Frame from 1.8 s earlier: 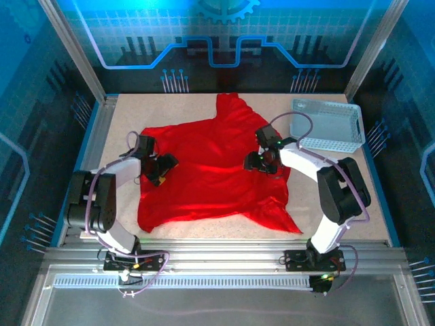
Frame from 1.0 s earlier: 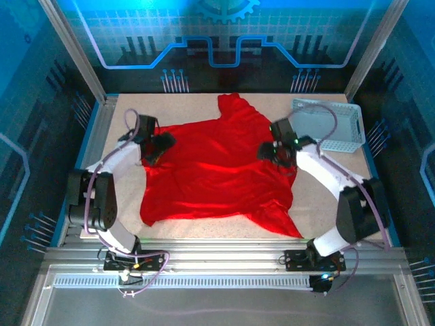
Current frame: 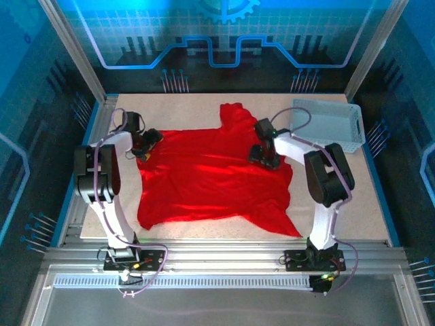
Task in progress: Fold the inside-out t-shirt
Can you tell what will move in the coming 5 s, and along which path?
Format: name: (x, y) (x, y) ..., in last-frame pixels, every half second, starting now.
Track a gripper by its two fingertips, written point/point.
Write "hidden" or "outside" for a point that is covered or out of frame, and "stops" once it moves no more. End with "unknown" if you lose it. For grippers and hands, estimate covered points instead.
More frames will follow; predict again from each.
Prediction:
red t-shirt: (220, 173) (220, 175) (220, 176) (220, 176) (219, 174) (219, 169) (221, 149) (219, 122) (221, 136) (219, 179) (220, 170)
robot's left gripper: (149, 154)/(160, 140) (133, 129)/(148, 117) (145, 140)/(155, 134) (152, 140)/(153, 139) (150, 138)/(151, 138) (144, 123)/(144, 123) (137, 116)/(137, 116) (95, 96)/(95, 96) (80, 88)/(80, 88) (140, 135)/(140, 135) (144, 129)/(144, 128)
robot's right gripper: (253, 160)/(269, 164) (252, 164)/(269, 169) (251, 144)/(269, 147) (249, 115)/(263, 117) (246, 117)/(247, 118) (263, 91)/(264, 91) (277, 78)/(277, 78) (337, 40)/(338, 40) (376, 27)/(377, 27) (270, 89)/(270, 89) (262, 77)/(263, 76)

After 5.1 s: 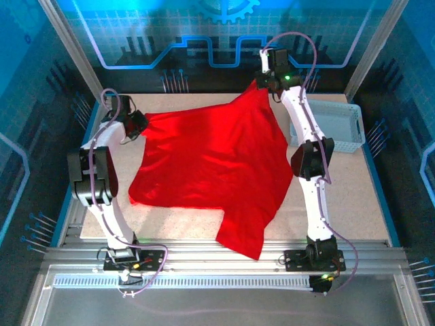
red t-shirt: (220, 166) (220, 173) (219, 180) (219, 184) stops
robot's left gripper: (143, 125)/(143, 125) (141, 135)/(141, 135) (136, 160)/(141, 153) (143, 132)/(151, 123) (144, 158)/(153, 149) (140, 160)/(149, 152) (138, 160)/(145, 154) (143, 163)/(148, 159) (142, 153)/(143, 153) stops
robot's right gripper: (262, 77)/(262, 76) (264, 111)/(265, 111) (268, 175)/(278, 178) (257, 132)/(271, 134) (259, 153)/(270, 155) (262, 161)/(265, 161) (267, 156)/(267, 156) (266, 156)/(266, 156) (250, 188)/(256, 187) (270, 175)/(281, 177) (270, 179)/(276, 180)

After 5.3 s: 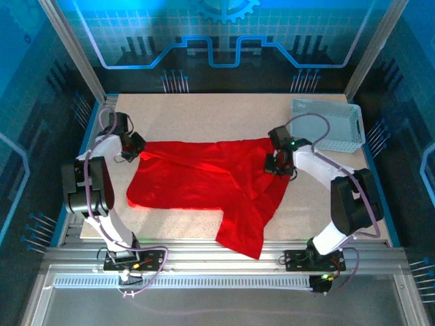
red t-shirt: (217, 184) (216, 170) (213, 162) (212, 167) (212, 173) (212, 176) (213, 173) (215, 170) (218, 161) (220, 156) (220, 156)
robot's left gripper: (141, 150)/(141, 150) (141, 120)/(141, 120) (146, 105)/(146, 105) (141, 118)/(141, 118) (141, 124)/(141, 124) (132, 144)/(138, 136) (153, 128)/(162, 120) (153, 140)/(160, 131) (146, 138)/(157, 127) (133, 186)/(147, 173) (140, 195)/(148, 185)
robot's right gripper: (272, 170)/(272, 171) (275, 87)/(276, 87) (267, 76)/(268, 77) (268, 83)/(268, 83) (276, 141)/(277, 141) (268, 172)/(279, 177) (247, 143)/(259, 147) (248, 133)/(259, 137) (250, 122)/(262, 126) (262, 164)/(275, 167) (266, 203)/(280, 205)

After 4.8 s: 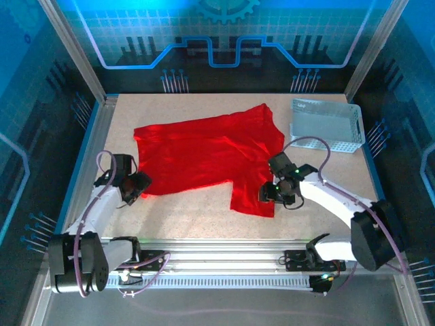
robot's left gripper: (135, 195)/(146, 183) (143, 193)/(148, 187) (145, 192)/(146, 191) (146, 188)/(146, 188) (146, 174)/(146, 174) (147, 157)/(147, 157) (148, 146)/(148, 146) (144, 149)/(146, 147) (142, 146)/(153, 139) (141, 157)/(148, 151) (131, 152)/(137, 146)
robot's right gripper: (263, 198)/(277, 200) (266, 206)/(279, 208) (271, 208)/(277, 209) (277, 198)/(277, 198) (299, 170)/(299, 170) (292, 145)/(292, 145) (266, 112)/(267, 112) (258, 119)/(266, 120) (255, 131)/(269, 132) (251, 147)/(262, 148) (256, 144)/(267, 147)

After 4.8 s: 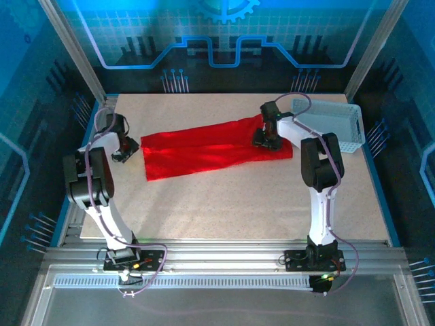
red t-shirt: (218, 147) (218, 147) (217, 150) (216, 152) (213, 158) (209, 169) (209, 169) (208, 169) (214, 170) (221, 170) (229, 170)
robot's left gripper: (127, 157)/(133, 151) (145, 143)/(153, 138) (139, 142)/(146, 137) (159, 145)/(168, 138) (155, 158)/(165, 148) (151, 166)/(163, 154) (150, 167)/(162, 154) (149, 168)/(162, 156) (148, 171)/(162, 159) (141, 162)/(156, 148) (148, 171)/(162, 162)
robot's right gripper: (256, 145)/(267, 147) (257, 142)/(268, 144) (264, 146)/(275, 148) (261, 150)/(274, 153) (255, 174)/(269, 177) (260, 168)/(280, 171) (262, 167)/(284, 169) (262, 165)/(276, 166) (270, 165)/(271, 165) (285, 162)/(286, 162) (287, 155)/(288, 155)

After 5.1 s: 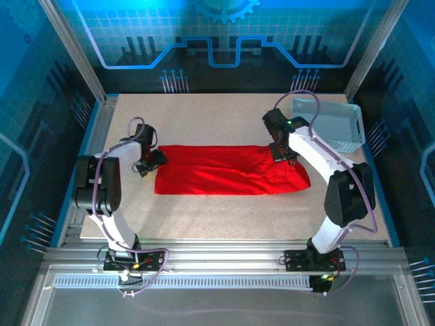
red t-shirt: (230, 170) (230, 170) (228, 173) (220, 176) (211, 179) (206, 181) stops
robot's left gripper: (149, 171)/(163, 164) (160, 175)/(171, 170) (182, 197)/(192, 193) (179, 204)/(187, 200) (179, 204)/(185, 201) (179, 204)/(185, 201) (166, 203)/(175, 197) (179, 185)/(194, 180) (187, 163)/(198, 160) (194, 159)/(196, 158) (193, 154)/(194, 154)
robot's right gripper: (287, 156)/(288, 156) (290, 144)/(290, 144) (267, 138)/(267, 138) (231, 156)/(231, 156) (208, 167)/(209, 166) (195, 174)/(196, 174) (191, 164)/(205, 158) (236, 171)/(251, 167) (213, 196)/(228, 190) (199, 207)/(210, 201) (206, 199)/(207, 199)

